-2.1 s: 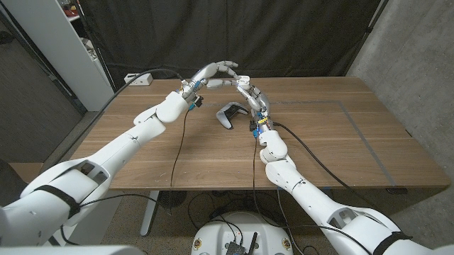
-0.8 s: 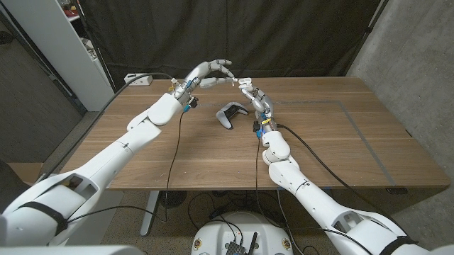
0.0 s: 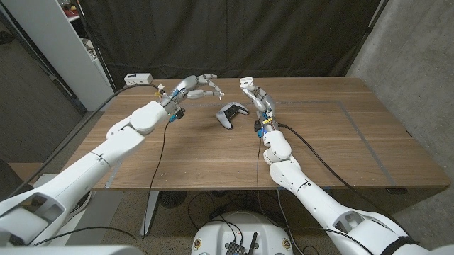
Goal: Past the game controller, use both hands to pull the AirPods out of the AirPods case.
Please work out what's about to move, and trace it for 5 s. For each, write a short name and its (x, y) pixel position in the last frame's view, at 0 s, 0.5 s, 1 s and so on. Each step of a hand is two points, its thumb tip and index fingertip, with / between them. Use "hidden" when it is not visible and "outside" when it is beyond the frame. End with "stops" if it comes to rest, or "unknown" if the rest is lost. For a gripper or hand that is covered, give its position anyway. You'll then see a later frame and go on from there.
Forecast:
white AirPods case: (246, 82) (245, 81) (245, 80) (244, 79) (243, 79) (243, 80) (242, 80) (241, 80) (241, 80) (238, 81) (236, 82)
white AirPod earbud: (221, 95) (215, 108) (208, 125) (198, 165) (189, 218) hidden hidden hidden hidden hidden hidden
white AirPod earbud: (249, 84) (248, 82) (248, 81) (247, 81) (246, 81) (246, 81) (245, 81) (244, 81) (243, 81) (241, 82) (239, 83)
left robot hand: (219, 94)/(221, 91) (214, 106)/(215, 103) (208, 117)/(209, 115) (202, 126)/(205, 124) (200, 128)/(203, 126) (203, 114)/(205, 109) (208, 102)/(210, 96) (214, 93)/(217, 86) (220, 83)/(223, 76) (229, 84)/(232, 76) (232, 86)/(236, 78)
right robot hand: (243, 89)/(249, 86) (243, 88)/(248, 84) (242, 87)/(248, 84) (241, 86)/(247, 84) (240, 87)/(246, 84) (240, 87)/(246, 84) (239, 87)/(245, 84) (239, 87)/(244, 84) (238, 87)/(243, 84) (235, 87)/(242, 84) (235, 89)/(240, 86)

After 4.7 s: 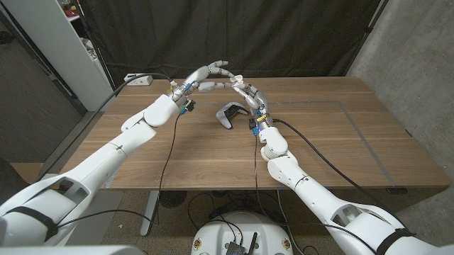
right robot hand: (234, 87)/(240, 85) (235, 90)/(239, 86) (233, 93)/(237, 88) (232, 95)/(236, 89) (232, 95)/(235, 89) (232, 95)/(235, 89) (232, 95)/(235, 89) (233, 96)/(236, 89) (234, 97)/(236, 89) (232, 94)/(236, 88) (230, 92)/(237, 87)

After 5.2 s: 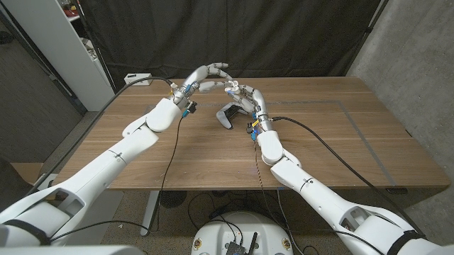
white AirPod earbud: (232, 84) (229, 84) (225, 90) (221, 100) (217, 110) (211, 120) (207, 129) (207, 132) (219, 131) stops
left robot hand: (229, 84)/(232, 79) (227, 85)/(229, 81) (223, 90)/(225, 86) (218, 99)/(221, 96) (214, 109)/(217, 106) (210, 120)/(212, 115) (206, 128)/(208, 124) (206, 130)/(208, 124) (206, 129)/(211, 116) (215, 114)/(219, 96) (220, 105)/(223, 82)
right robot hand: (229, 92)/(237, 87) (232, 93)/(239, 87) (235, 92)/(243, 86) stops

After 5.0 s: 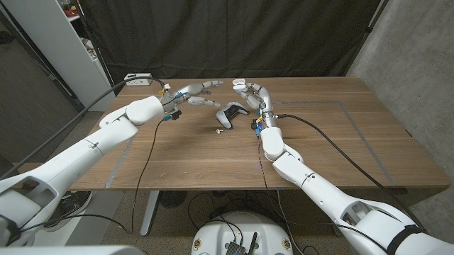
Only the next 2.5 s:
left robot hand: (220, 105)/(223, 82) (224, 101)/(229, 78) (228, 97)/(233, 80) (229, 95)/(234, 83) stops

